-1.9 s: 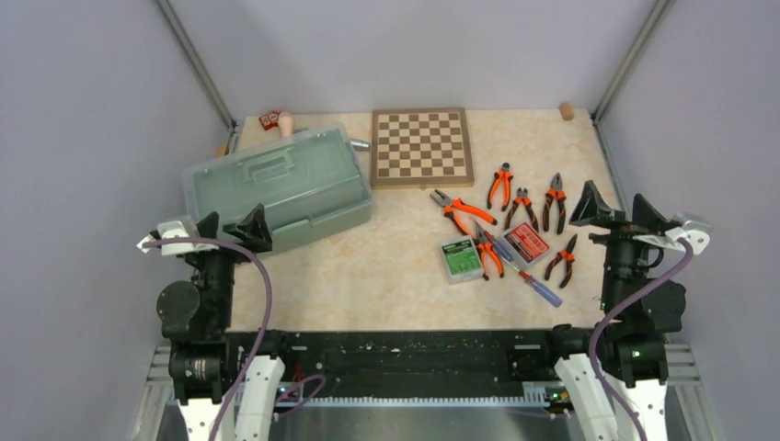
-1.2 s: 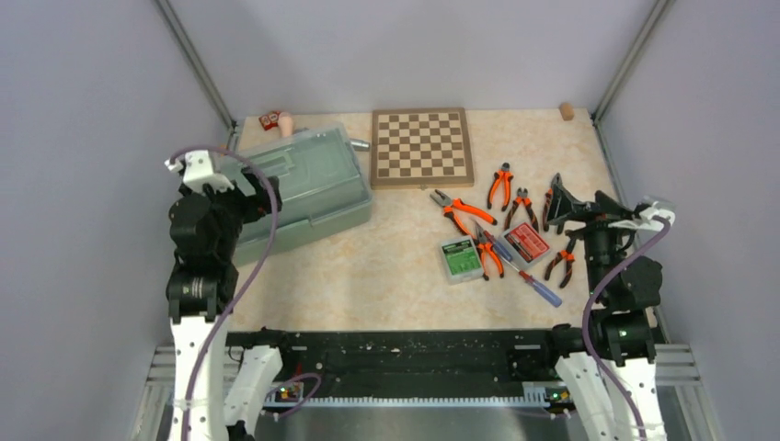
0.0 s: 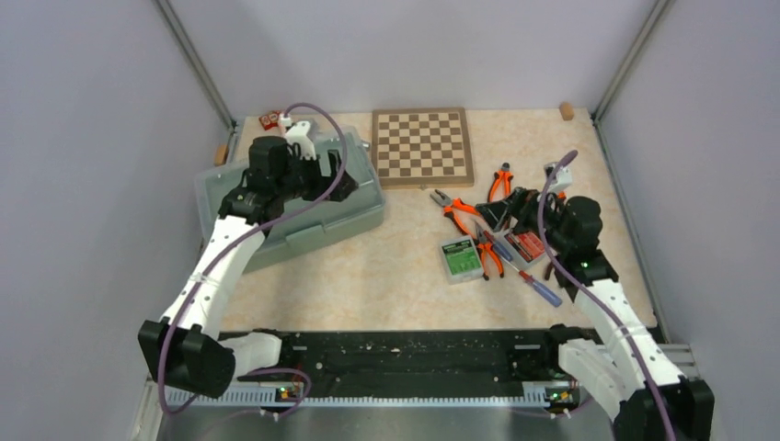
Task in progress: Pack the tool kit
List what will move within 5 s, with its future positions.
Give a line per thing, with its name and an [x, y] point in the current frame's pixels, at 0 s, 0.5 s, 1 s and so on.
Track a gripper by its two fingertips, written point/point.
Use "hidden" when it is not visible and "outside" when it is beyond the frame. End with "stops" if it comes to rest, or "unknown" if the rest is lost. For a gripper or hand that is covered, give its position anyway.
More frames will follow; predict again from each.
green translucent toolbox: [291, 199] [287, 200] [288, 203] [290, 206] [307, 215] [337, 227] [369, 231] stops
robot's left gripper: [327, 183]/[358, 185] [332, 186]/[364, 186] [241, 140]/[273, 128] [257, 153]/[284, 142] [273, 175]/[300, 167] [299, 204]/[327, 196] [325, 236]/[349, 225] [322, 232]/[344, 218] [313, 233]/[337, 217] stops
robot's right gripper: [477, 206]/[501, 203] [418, 224]/[437, 216] [375, 222]/[396, 213] [359, 217]/[381, 210] [355, 204]/[378, 199] [385, 205]/[407, 200] [414, 210]/[433, 208] [399, 206]/[415, 204] [402, 203]/[417, 204] [413, 209]/[425, 216] [408, 218]/[410, 227]

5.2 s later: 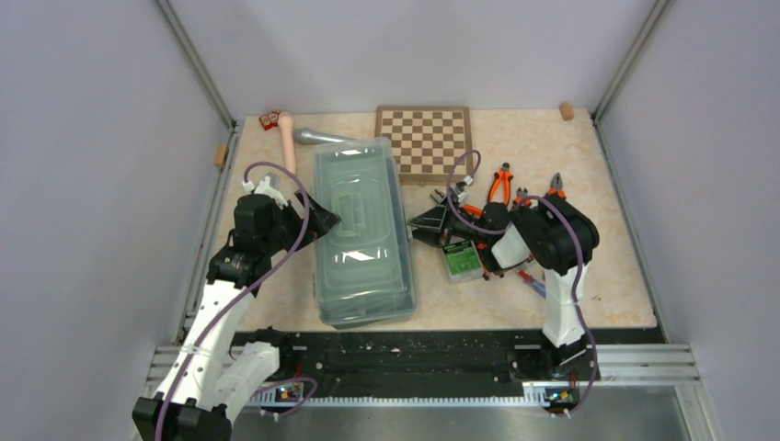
green translucent toolbox: [363, 231] [363, 231] [363, 231] [361, 231] [359, 231] [356, 231] [350, 229] [346, 227] [343, 226] stops
robot's left gripper: [315, 233]/[339, 218] [316, 232]/[339, 217] [316, 230]/[339, 216] [312, 228]/[337, 214] [311, 228]/[337, 214] [307, 229]/[327, 214] [305, 226]/[322, 212] [303, 224]/[320, 210] [301, 221]/[319, 208] stops
robot's right gripper: [409, 221]/[409, 232] [405, 222]/[404, 232] [403, 224]/[403, 231] [403, 221]/[407, 224] [407, 219]/[410, 220] [403, 220]/[407, 222] [399, 222]/[402, 226] [393, 218]/[393, 226] [391, 217]/[391, 223] [394, 215]/[394, 219] [401, 215]/[400, 221]

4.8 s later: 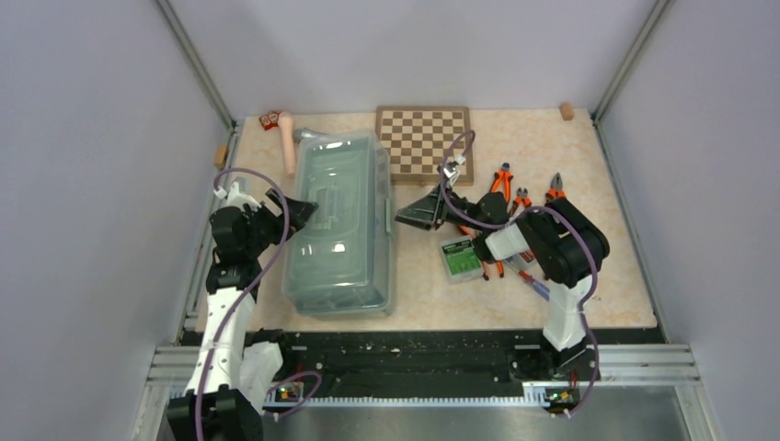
green translucent toolbox: [340, 224] [339, 223] [338, 221] [338, 219] [338, 218] [342, 227] [339, 229] [346, 226] [360, 221] stops
robot's left gripper: [297, 221]/[315, 206] [298, 222]/[314, 206] [297, 222]/[313, 207] [295, 223]/[309, 205] [291, 223]/[304, 205] [291, 237]/[291, 236] [293, 260]/[293, 259] [275, 242]/[285, 229] [289, 218]/[300, 203] [296, 220]/[308, 203] [297, 214]/[310, 198]
robot's right gripper: [398, 212]/[396, 216] [398, 215]/[398, 223] [389, 205]/[387, 213] [388, 201]/[387, 210] [387, 202]/[386, 210] [388, 195]/[385, 197] [386, 198]/[383, 201] [371, 191]/[378, 191] [359, 184]/[371, 181] [358, 186]/[378, 183] [356, 184]/[371, 184]

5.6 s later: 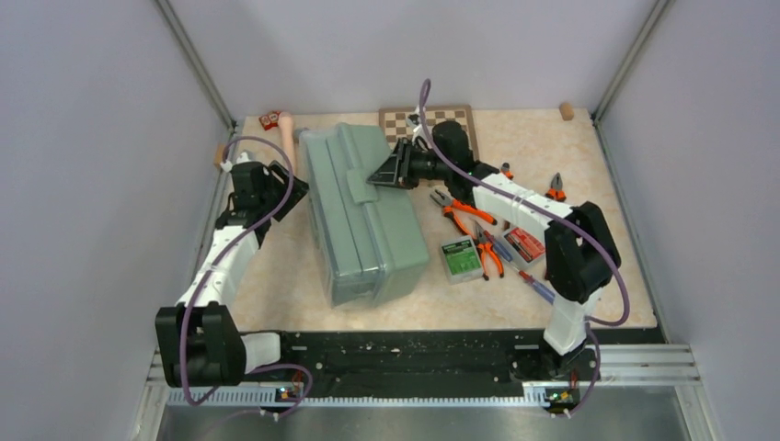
green translucent toolbox: [363, 213] [364, 214] [364, 215] [364, 216] [365, 218] [377, 221] [384, 223] [388, 223] [388, 222] [386, 222] [382, 223]
robot's left gripper: [297, 202]/[312, 186] [299, 201]/[313, 185] [301, 201]/[315, 184] [304, 201]/[317, 184] [305, 201]/[318, 185] [311, 205]/[326, 190] [318, 208]/[332, 194] [318, 209]/[332, 194] [321, 210]/[334, 195] [320, 210]/[334, 195] [313, 203]/[326, 189]
robot's right gripper: [365, 183]/[370, 184] [370, 184]/[370, 185] [372, 185]/[372, 186] [371, 191]/[371, 192] [369, 195]/[371, 198] [359, 191]/[382, 187] [374, 196]/[397, 186] [375, 196]/[395, 188] [390, 188]/[403, 189] [382, 191]/[396, 192] [377, 190]/[385, 194]

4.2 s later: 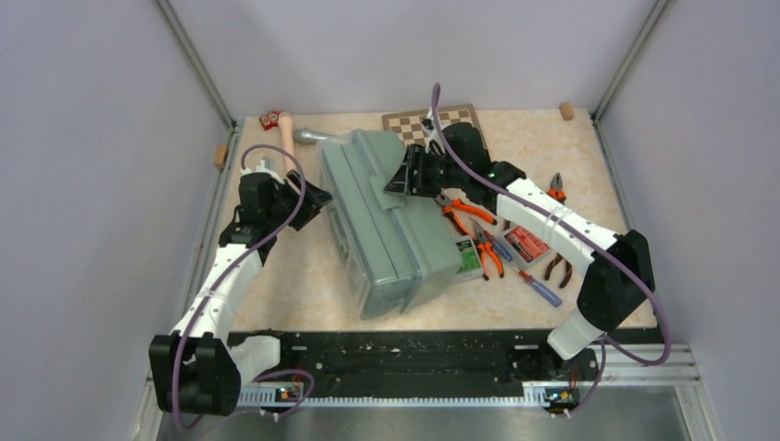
robot's right gripper: [385, 190]/[398, 191] [381, 190]/[393, 193] [379, 193]/[382, 196] [381, 193]/[381, 195] [381, 197]/[380, 199] [375, 194]/[381, 194] [371, 201]/[389, 195] [376, 206]/[397, 189] [393, 212]/[404, 191] [389, 218]/[397, 199] [382, 213]/[388, 201]

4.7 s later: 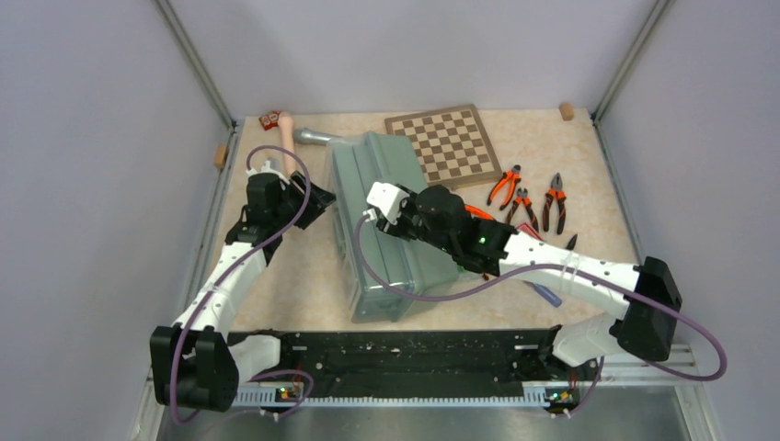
robot's left gripper: [326, 209]/[337, 196] [325, 208]/[337, 196] [330, 209]/[341, 197] [330, 210]/[342, 198] [331, 216]/[343, 204] [322, 232]/[335, 217] [307, 220]/[325, 202] [312, 199]/[347, 185] [305, 178]/[341, 168] [313, 174]/[334, 168] [321, 166]/[327, 164]
robot's right gripper: [386, 215]/[393, 199] [383, 204]/[386, 199] [405, 188]/[413, 182] [405, 191]/[425, 181] [427, 183]/[446, 179] [418, 195]/[431, 194] [421, 193]/[434, 192] [423, 199]/[436, 199] [425, 201]/[438, 200] [420, 223]/[436, 210] [407, 235]/[424, 216]

